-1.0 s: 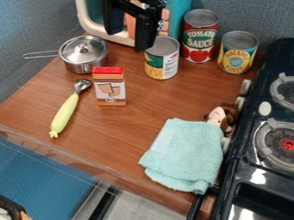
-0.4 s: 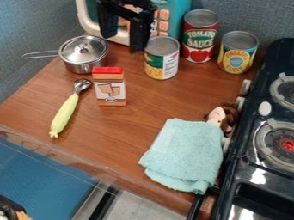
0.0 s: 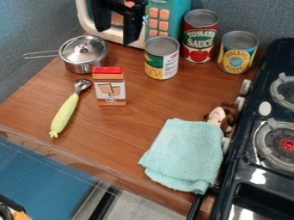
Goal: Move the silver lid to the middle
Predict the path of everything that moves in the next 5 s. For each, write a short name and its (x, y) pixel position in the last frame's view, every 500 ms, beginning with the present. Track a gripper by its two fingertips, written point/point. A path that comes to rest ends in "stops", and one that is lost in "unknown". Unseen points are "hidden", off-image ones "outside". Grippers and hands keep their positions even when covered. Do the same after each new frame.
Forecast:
black robot gripper: (102, 30)/(129, 44) (87, 19)/(115, 31) (79, 16)/(106, 26) (76, 19)/(103, 27) (73, 27)/(100, 33) (72, 34)/(98, 40) (71, 40)/(96, 47) (69, 42)/(94, 49) (68, 41)/(93, 48) (67, 41)/(92, 48) (69, 44)/(92, 51)

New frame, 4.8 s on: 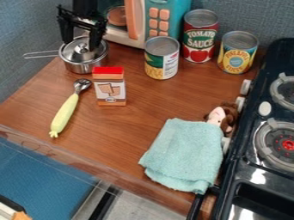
silver pot lid: (84, 49) (83, 49) (83, 47) (83, 42) (83, 36) (88, 29) (104, 22) (143, 34) (175, 66) (181, 86) (176, 93)
black robot gripper: (68, 44)/(92, 51) (70, 45)/(92, 53) (72, 44)/(91, 51) (74, 40)/(88, 45) (76, 36)/(85, 39) (80, 29)/(87, 31) (95, 21)/(103, 24) (133, 32)/(141, 36) (164, 64)/(172, 68) (171, 84)/(179, 88) (167, 90)/(175, 95)

